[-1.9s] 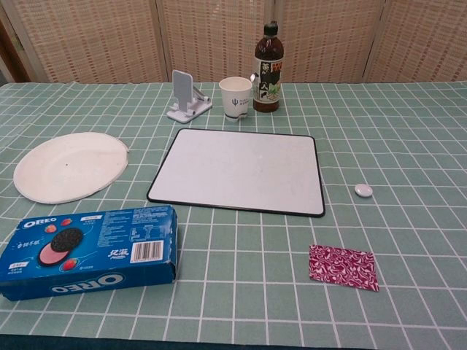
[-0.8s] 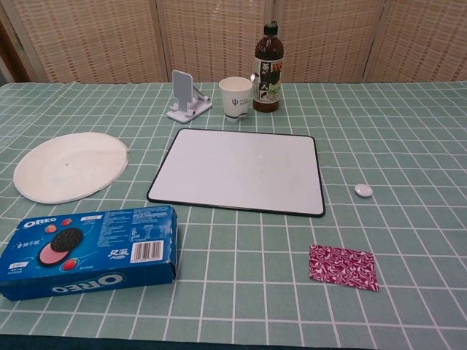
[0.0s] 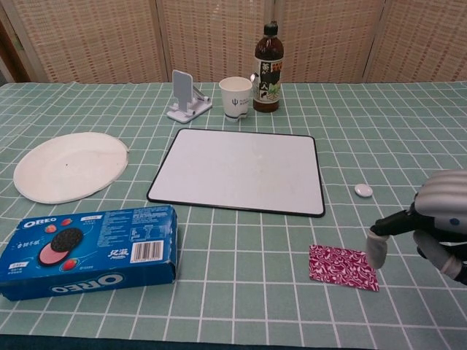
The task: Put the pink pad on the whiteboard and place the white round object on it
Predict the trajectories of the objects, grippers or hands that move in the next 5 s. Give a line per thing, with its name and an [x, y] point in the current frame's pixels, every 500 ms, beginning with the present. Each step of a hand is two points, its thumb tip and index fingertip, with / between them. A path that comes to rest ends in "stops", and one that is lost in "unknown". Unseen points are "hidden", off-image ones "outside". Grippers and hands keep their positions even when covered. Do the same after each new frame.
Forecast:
pink patterned pad: [343, 267] [343, 267] [344, 264] [344, 254] [344, 247] stops
five-fingered robot hand: [418, 235]/[376, 265] [404, 252]/[369, 281] [397, 257]/[368, 286] [400, 237]/[373, 263] [393, 207]/[367, 220] [382, 245]/[339, 203] [371, 260]/[325, 222] [371, 261]/[327, 224] [370, 261]/[326, 227] [370, 261]/[330, 229] [369, 260]/[332, 230]

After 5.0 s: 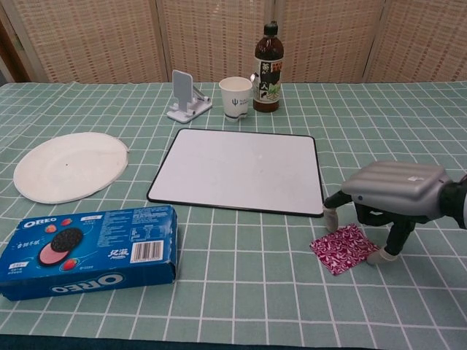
pink patterned pad: [344, 249] [329, 203] [300, 168] [277, 174] [273, 178] stops
white round magnet: [363, 190] [363, 190] [363, 190] [363, 190] [363, 190] [363, 190] [363, 190] [363, 190] [359, 185] [334, 168] [301, 159]
five-fingered robot hand: [369, 260]/[332, 230] [354, 211]/[328, 186] [322, 175]/[301, 153] [312, 160]/[280, 129] [357, 175]/[330, 148] [380, 198]/[358, 177] [376, 197]/[357, 180] [371, 197]/[355, 182] [365, 193]/[351, 179] [340, 176]/[327, 163] [306, 166]/[293, 153]

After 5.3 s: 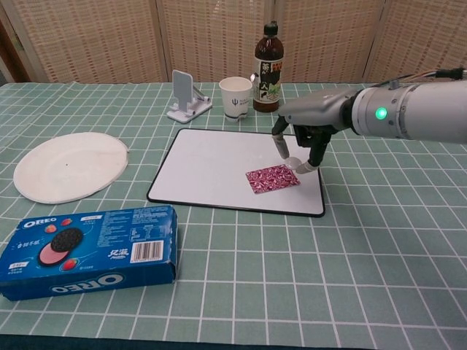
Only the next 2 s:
white round magnet: [293, 163] [279, 176] stops
five-fingered robot hand: [298, 170]/[285, 157] [289, 168]/[269, 152] [342, 151]/[313, 122] [454, 129]/[428, 103] outside

